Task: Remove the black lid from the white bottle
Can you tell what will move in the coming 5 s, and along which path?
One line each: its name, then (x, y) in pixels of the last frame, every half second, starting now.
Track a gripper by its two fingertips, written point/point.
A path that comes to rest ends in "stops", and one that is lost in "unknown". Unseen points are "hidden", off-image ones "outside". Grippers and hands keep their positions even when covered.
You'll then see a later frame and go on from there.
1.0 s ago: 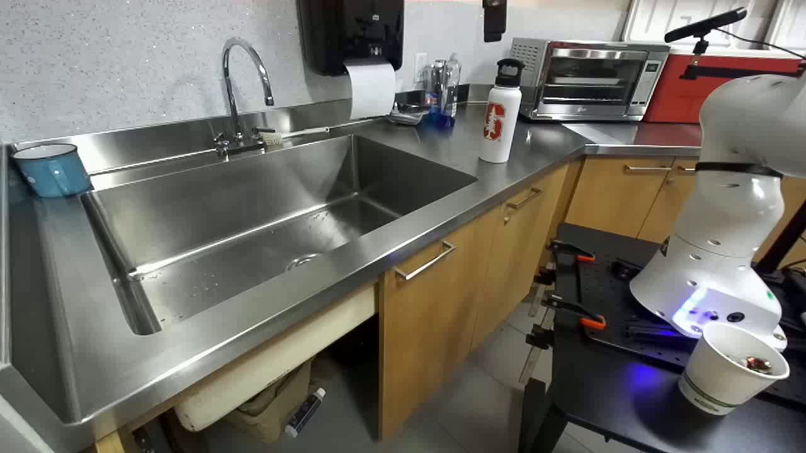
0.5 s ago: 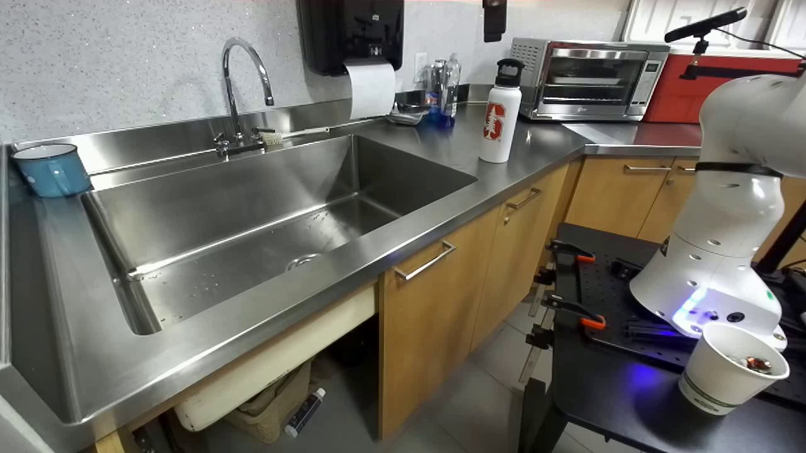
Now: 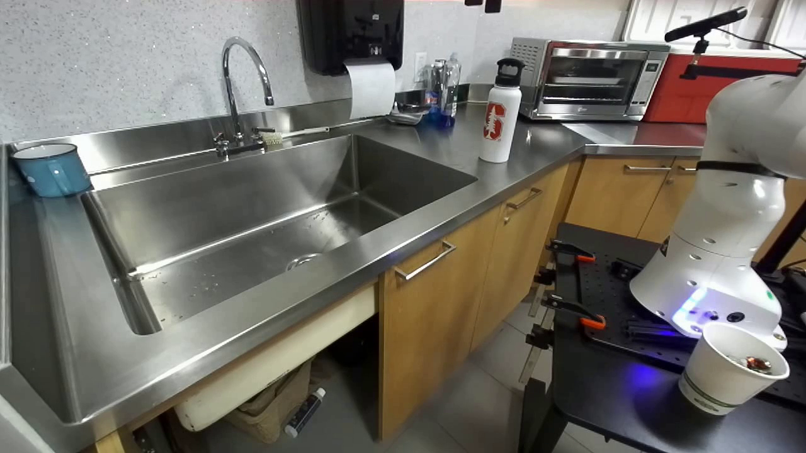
gripper: (490, 14)/(474, 6) outside outside (548, 5)/(514, 7) (550, 9)/(518, 11) (548, 28)/(521, 26) (531, 41)/(505, 40) (528, 54)/(502, 54) (525, 62)/(502, 63) (516, 67)/(508, 67) (514, 60)/(509, 61)

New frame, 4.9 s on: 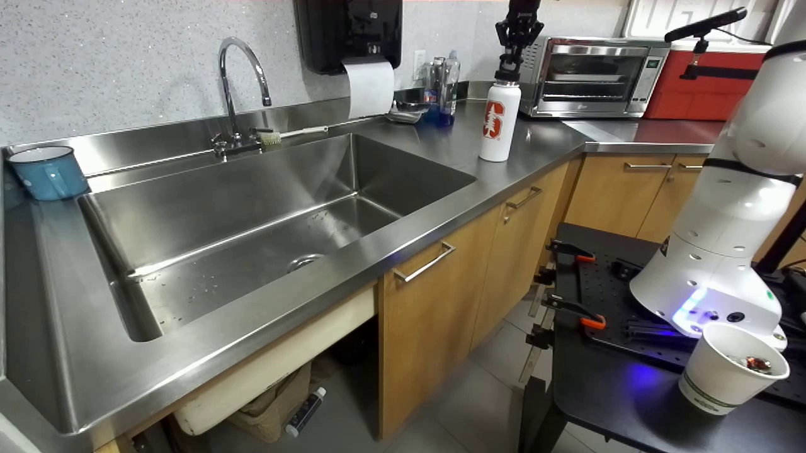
black bottle lid: (509, 68) (509, 51) (526, 45) (532, 63) (536, 91) (539, 114) (540, 133) (539, 140) stops
gripper: (515, 64)/(509, 64) (515, 48)/(509, 48) (534, 35)/(527, 35) (538, 59)/(532, 58) (541, 87)/(535, 87) (546, 116)/(540, 116) (545, 133)/(540, 132) (545, 137)/(536, 136) (555, 109)/(533, 105) (582, 49)/(554, 44) (581, 24)/(552, 15)

